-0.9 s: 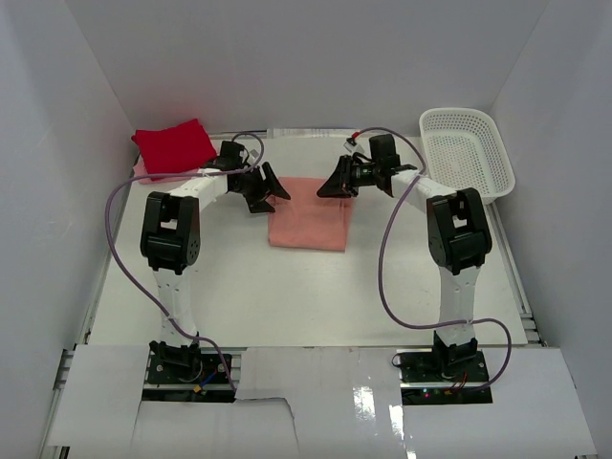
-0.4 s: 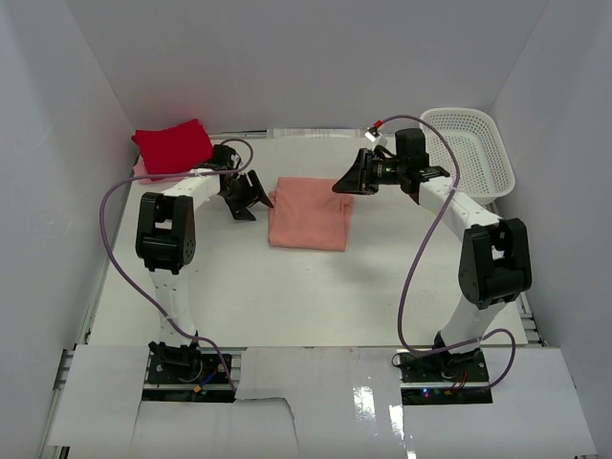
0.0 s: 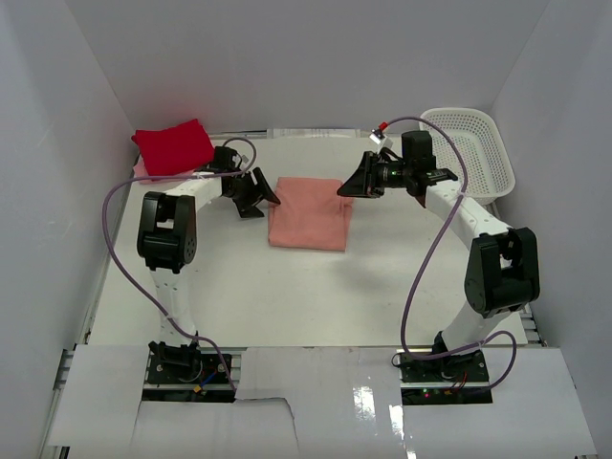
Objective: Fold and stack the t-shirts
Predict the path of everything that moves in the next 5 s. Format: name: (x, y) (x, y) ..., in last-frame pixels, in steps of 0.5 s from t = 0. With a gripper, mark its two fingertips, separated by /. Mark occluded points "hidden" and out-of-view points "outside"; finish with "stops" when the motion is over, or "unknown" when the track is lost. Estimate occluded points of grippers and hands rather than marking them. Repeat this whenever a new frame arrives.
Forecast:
folded salmon t-shirt: (310, 213) (315, 214) (310, 210) (255, 170) (242, 159) (191, 146) (186, 144) (179, 132) stops
robot's left gripper: (264, 215)/(280, 203) (283, 211)/(284, 211) (281, 205)/(281, 205) (231, 161)/(231, 161) (226, 144)/(226, 144) (169, 130)/(169, 130) (160, 127)/(160, 127) (156, 110)/(156, 110) (178, 108)/(178, 108) (167, 121)/(167, 121) (157, 115)/(157, 115)
robot's right gripper: (337, 191)/(340, 192) (338, 194)/(341, 195) (344, 196)/(347, 197) (348, 218)/(351, 219) (349, 225)/(352, 226) (349, 230)/(352, 231) (349, 236)/(352, 237) (347, 241)/(350, 242) stops

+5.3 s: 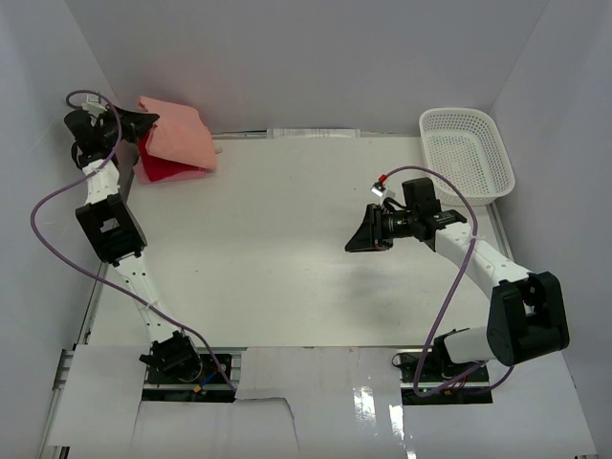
folded salmon t-shirt: (178, 134) (183, 150) (178, 151) (183, 153) (193, 155) (192, 158) (191, 158) (185, 157) (178, 155) stops
robot's left gripper: (156, 116)/(156, 116) (149, 141)/(149, 141) (143, 147)/(144, 145) (150, 159)/(163, 144) (152, 144)/(176, 134) (165, 139)/(185, 133) (179, 154)/(195, 149) (161, 163)/(177, 155) (165, 146)/(190, 137) (157, 199)/(188, 185) (157, 223)/(189, 210)
robot's right gripper: (345, 247)/(348, 248) (346, 249)/(349, 250) (345, 250)/(348, 251) (344, 251)/(347, 252) (345, 251)/(347, 251) (346, 255)/(349, 256) (347, 261)/(349, 262) (347, 262)/(349, 263) (347, 263)/(349, 263) (348, 255)/(362, 254) (364, 245)/(385, 239)

